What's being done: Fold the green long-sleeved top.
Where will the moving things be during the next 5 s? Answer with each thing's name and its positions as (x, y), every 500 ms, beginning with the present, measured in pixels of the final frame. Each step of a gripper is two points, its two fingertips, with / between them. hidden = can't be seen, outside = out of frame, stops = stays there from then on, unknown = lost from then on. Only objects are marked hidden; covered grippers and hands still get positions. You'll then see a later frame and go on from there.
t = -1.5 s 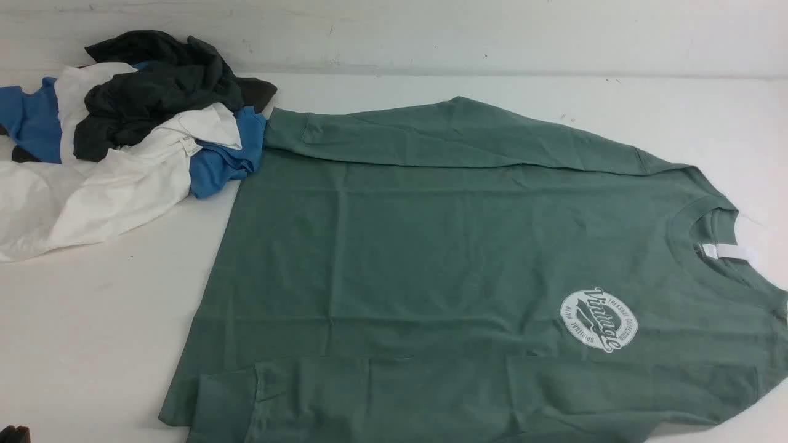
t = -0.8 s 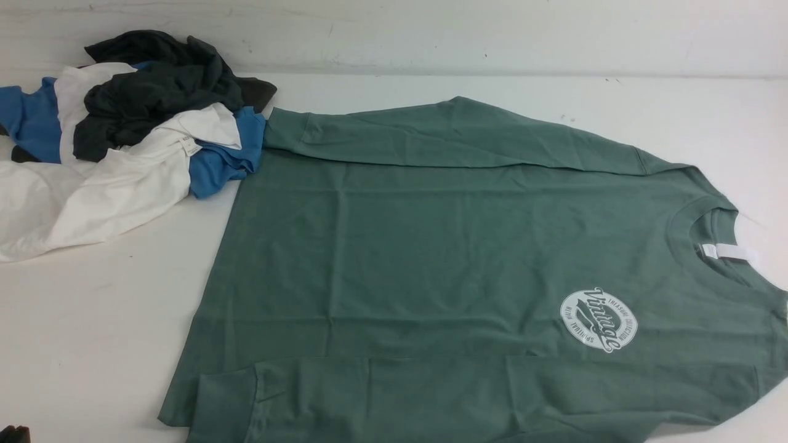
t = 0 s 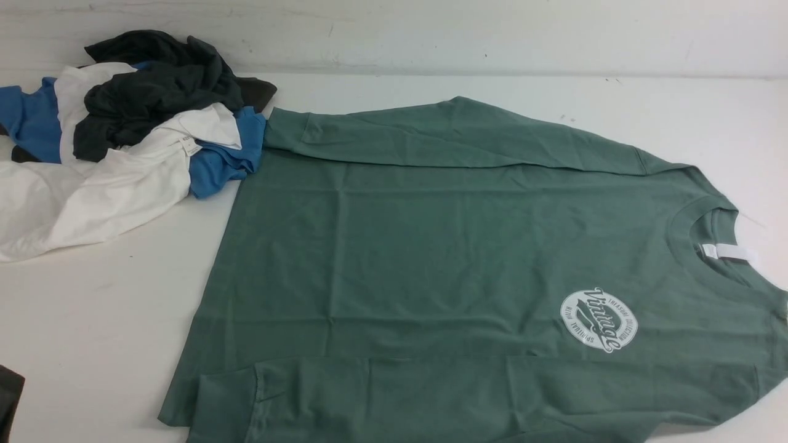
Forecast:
green long-sleeved top: (458, 285) (458, 285) (458, 285) (458, 285) (458, 285) (458, 285) (458, 285) (458, 285) (457, 282) (452, 270) (451, 267)
robot's left gripper: (8, 378)/(8, 378) outside (60, 351)/(60, 351) (189, 419)/(189, 419) (215, 365)/(233, 369) (194, 385)/(235, 393) (192, 387)/(229, 392) (198, 402)/(212, 404) (215, 317)/(215, 317) (235, 79)/(235, 79) (264, 157)/(264, 157)
robot's right gripper: outside outside outside (738, 369)/(738, 369) (667, 439)/(667, 439) (658, 435)/(658, 435) (652, 428)/(653, 428) (652, 428)/(653, 428) (650, 424)/(651, 424) (641, 404)/(641, 404) (641, 403)/(641, 403)

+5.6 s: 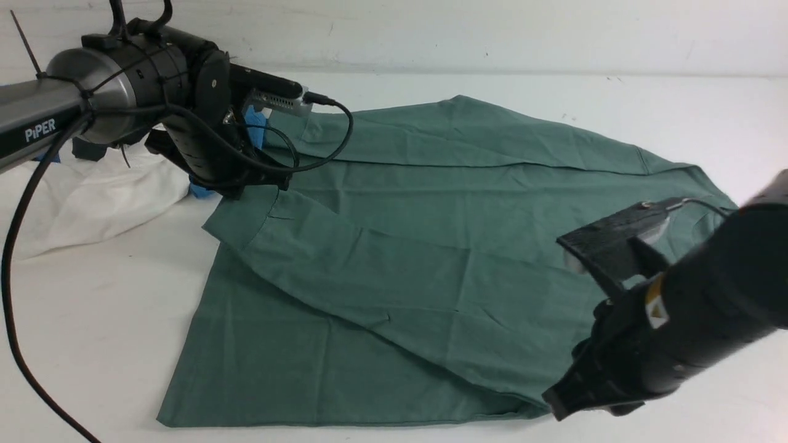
green long-sleeved top: (453, 269) (453, 269) (454, 273) (458, 287) (458, 287) (458, 287) (461, 290) (465, 299) (473, 314) (483, 330) (483, 330)
robot's left gripper: (239, 190)/(239, 190) (240, 191)/(240, 191) (236, 202)/(236, 202) (231, 213)/(232, 213) (225, 211)/(240, 215) (218, 236)/(223, 237) (208, 355)/(208, 355) (166, 374)/(166, 374) (154, 367)/(154, 367) (206, 268)/(206, 268) (271, 201)/(287, 199)
robot's right gripper: (581, 395)/(591, 389) (524, 411)/(562, 387) (554, 407)/(556, 405) outside outside outside/(632, 440) (569, 395)/(576, 393) outside outside outside outside

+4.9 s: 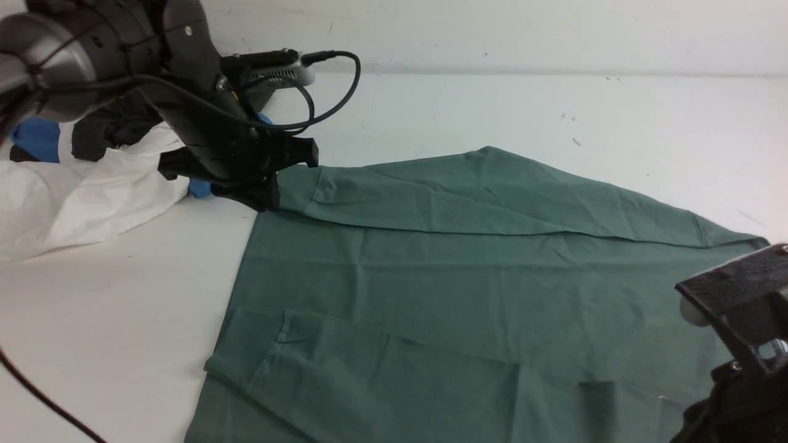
robot's left gripper: (269, 204)/(277, 203) (269, 208)/(305, 196) (278, 207)/(309, 192) (291, 200)/(292, 200) (269, 167)/(270, 167) (225, 272)/(226, 272) (215, 376)/(217, 376) (211, 381)/(244, 380) outside outside outside
robot's right gripper: outside outside outside outside (733, 395)/(733, 395) (721, 401)/(721, 401) (686, 389)/(686, 389) (684, 389)/(684, 389) (685, 391)/(685, 391) (678, 396)/(678, 396) (665, 418)/(665, 418)

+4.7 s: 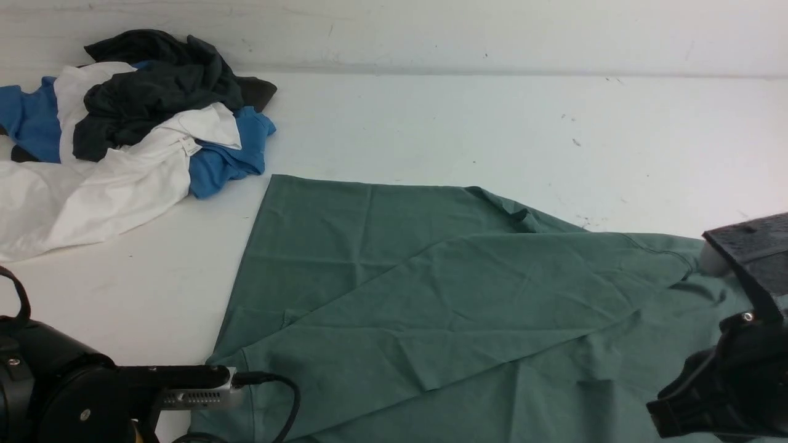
green long-sleeved top: (480, 341) (480, 341) (480, 341) (480, 341) (480, 341) (475, 339) (468, 310) (459, 268) (459, 252) (468, 261) (468, 261)
robot's left gripper: outside outside outside outside outside outside (135, 320)/(138, 320) (160, 139)/(163, 138) (213, 129)/(215, 128) (194, 143)/(220, 138) (259, 129)/(260, 129)
robot's right gripper: (675, 405)/(675, 405) (671, 431)/(671, 431) outside outside outside outside (647, 356)/(651, 352) (630, 153)/(634, 150) (552, 168)/(556, 166) (530, 188)/(559, 175) (644, 201)/(654, 198)

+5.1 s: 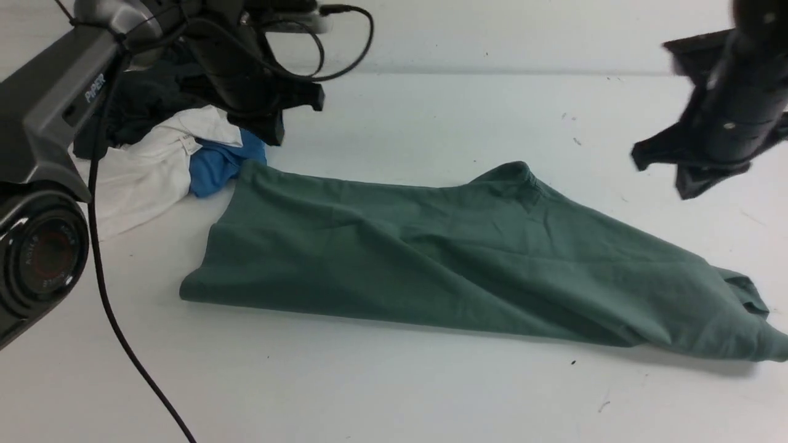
green long-sleeved top: (468, 261) (468, 261) (474, 260) (479, 260) (480, 260) (480, 260) (480, 260) (480, 260) (487, 257) (497, 252) (493, 253)
robot's left gripper: (280, 140)/(280, 140) (296, 245)/(296, 245) (290, 257)/(290, 257) (287, 264)/(287, 264) (288, 263)/(288, 263) (272, 199)/(272, 199) (226, 271)/(226, 271) (211, 285)/(211, 285) (184, 210)/(184, 210) (138, 159)/(138, 159) (146, 161)/(146, 161)
robot's right gripper: (690, 192)/(692, 192) (728, 259)/(759, 263) (686, 285)/(704, 288) (725, 223)/(726, 223) (733, 245)/(767, 245) (755, 186)/(781, 187) (780, 273)/outside (726, 289)/outside (737, 313)/(742, 314) outside (531, 137)/(536, 137)

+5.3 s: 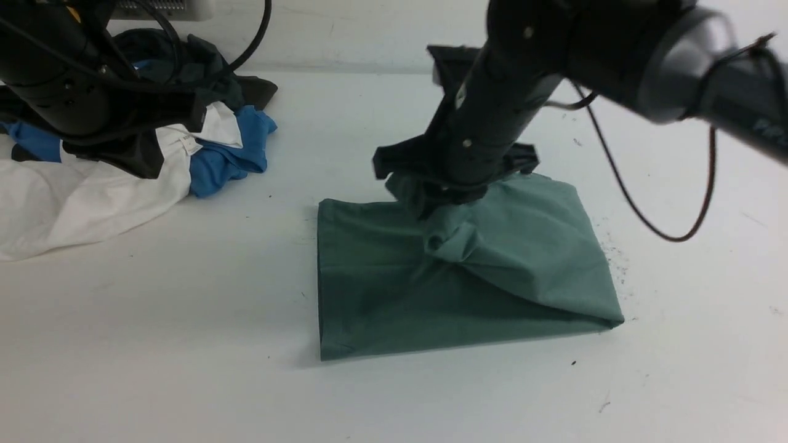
green long-sleeved top: (467, 266) (447, 269) (447, 269) (447, 269) (446, 269) (437, 269) (417, 269) (412, 269) stops
robot's left gripper: (150, 167)/(150, 167) (151, 167)/(151, 167) (190, 231)/(190, 231) (322, 260)/(338, 260) (341, 270)/(358, 270) (312, 233)/(313, 233) (293, 263)/(296, 264) (293, 226)/(304, 228) (268, 240)/(301, 243) (283, 258)/(284, 258) (287, 204)/(288, 204)
robot's right gripper: (418, 211)/(423, 211) (323, 259)/(358, 264) (418, 211)/(447, 207) (548, 223)/(548, 223) (536, 226)/(537, 226) (533, 258)/(533, 258) (534, 275)/(534, 275) (502, 316)/(503, 316) (500, 318)/(500, 318) (497, 318)/(497, 318) (495, 328)/(495, 328)

